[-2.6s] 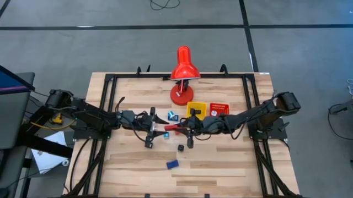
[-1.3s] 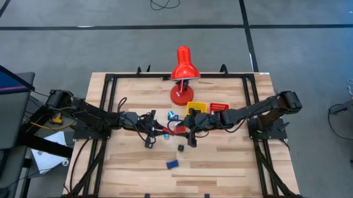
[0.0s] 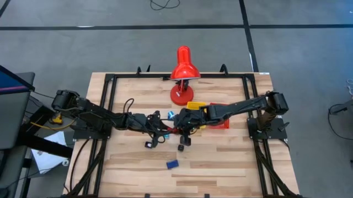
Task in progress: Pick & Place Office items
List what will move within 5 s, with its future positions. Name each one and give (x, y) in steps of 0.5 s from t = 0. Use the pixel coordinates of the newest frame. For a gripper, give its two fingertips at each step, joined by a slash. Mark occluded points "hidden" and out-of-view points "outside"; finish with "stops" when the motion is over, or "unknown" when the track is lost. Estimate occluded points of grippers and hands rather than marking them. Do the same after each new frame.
red rectangular stick: (173, 130) (180, 126) (187, 121) (195, 117) stops
black cube charger: (181, 148) (181, 148) (181, 148) (181, 148) (181, 148) (181, 148) (181, 148) (181, 148) (181, 148) (181, 148) (189, 141)
robot's left gripper: (173, 130)/(173, 132) (171, 129)/(171, 135) (169, 127)/(169, 136) (170, 127)/(169, 136) (170, 127)/(169, 136) (169, 127)/(169, 136) (168, 127)/(167, 137) stops
robot's right gripper: (175, 133)/(175, 131) (180, 131)/(180, 129) (195, 119)/(195, 117) (196, 118)/(196, 116) (196, 119)/(196, 116) (196, 118)/(196, 115) (191, 127)/(191, 121) (183, 148)/(182, 137) (180, 152)/(180, 142) (180, 152)/(180, 143) (181, 150)/(181, 146)

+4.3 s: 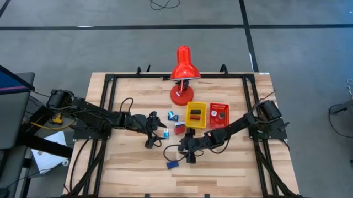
black cube charger: (181, 148) (181, 147) (201, 131) (213, 120) (215, 120) stops
robot's left gripper: (167, 127)/(166, 138) (167, 127)/(166, 138) (167, 127)/(166, 138) (167, 127)/(166, 138) (167, 127)/(166, 138) (167, 127)/(166, 138) (166, 132)/(165, 143) (160, 141)/(156, 152) (150, 141)/(148, 151) (146, 138)/(144, 147) (148, 139)/(146, 148)
robot's right gripper: (179, 153)/(180, 142) (180, 150)/(180, 145) (198, 140)/(199, 135) (215, 120)/(217, 116) (214, 121)/(217, 117) (213, 122)/(216, 117) (210, 120)/(213, 115) (208, 122)/(209, 117) (207, 122)/(209, 118) (207, 120)/(208, 117) (207, 118)/(208, 114)

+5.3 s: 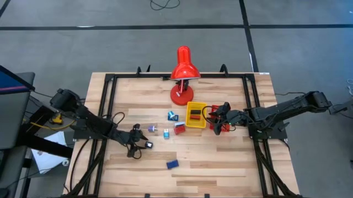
black charger with white label: (148, 145) (150, 144) (158, 144) (172, 148) hidden hidden hidden hidden hidden (180, 146) (180, 146)
robot's left gripper: (148, 140)/(146, 148) (149, 142)/(148, 148) (158, 145)/(158, 150) (171, 144)/(169, 149) (178, 135)/(174, 137) (183, 142)/(178, 140) (180, 142)/(175, 140) (181, 143)/(175, 141) (184, 143)/(176, 141) (178, 138)/(170, 146) (164, 137)/(159, 149)
robot's right gripper: (207, 118)/(208, 114) (207, 118)/(208, 114) (207, 118)/(208, 114) (208, 120)/(209, 116) (208, 120)/(210, 116) (208, 120)/(210, 116) (208, 120)/(210, 116) (208, 120)/(210, 116) (208, 120)/(210, 116) (203, 122)/(204, 117) (197, 127)/(198, 115)

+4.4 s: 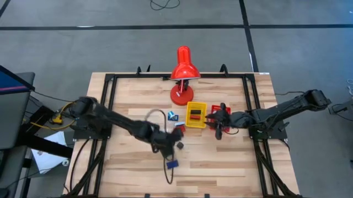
robot's left gripper: (182, 139)/(173, 144) (167, 140)/(161, 151) (159, 131)/(155, 143) stops
robot's right gripper: (204, 122)/(205, 117) (200, 127)/(201, 117) (182, 143)/(181, 129) (179, 152)/(177, 141) (180, 151)/(178, 141) (180, 151)/(178, 141) (180, 150)/(178, 142) (179, 149)/(178, 143) (197, 143)/(197, 137) (217, 125)/(220, 120) (222, 124)/(225, 120)

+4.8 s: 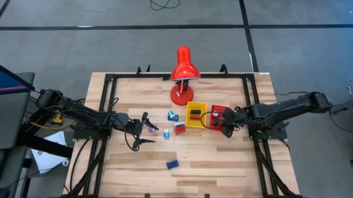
purple charger: (152, 129) (152, 129) (152, 129) (152, 129) (152, 129) (152, 129) (152, 129) (152, 129) (157, 131) (167, 135) (174, 137)
robot's left gripper: (159, 130)/(156, 141) (159, 130)/(156, 141) (159, 130)/(156, 141) (159, 130)/(156, 141) (156, 125)/(155, 135) (152, 123)/(152, 133) (150, 122)/(150, 132) (152, 124)/(153, 133) (154, 127)/(154, 134) (162, 132)/(161, 137) (180, 136)/(179, 141)
robot's right gripper: (222, 125)/(225, 121) (222, 125)/(225, 121) (222, 126)/(225, 120) (224, 123)/(228, 117) (220, 121)/(224, 114) (215, 121)/(217, 113) (214, 120)/(216, 112) (213, 120)/(216, 112) (214, 120)/(216, 112) (200, 126)/(201, 117) (185, 143)/(184, 134)

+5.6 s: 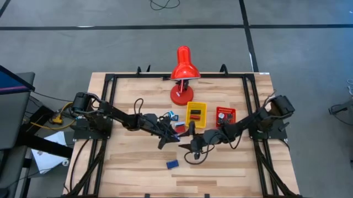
purple charger: (176, 137) (182, 136) (188, 136) hidden hidden hidden hidden hidden (222, 126) stops
robot's left gripper: (180, 137)/(180, 141) (181, 137)/(180, 141) (181, 136)/(180, 142) (182, 129)/(180, 139) (182, 130)/(180, 140) (181, 130)/(180, 140) (181, 130)/(179, 140) (173, 133)/(170, 143) (166, 132)/(166, 142) (169, 128)/(173, 137) (166, 128)/(170, 135)
robot's right gripper: (179, 145)/(177, 137) (177, 143)/(175, 135) (179, 142)/(179, 137) (211, 129)/(213, 124) (221, 128)/(223, 125) (220, 129)/(223, 125) (220, 129)/(223, 123) (222, 124)/(225, 118) (222, 116)/(226, 111) stops

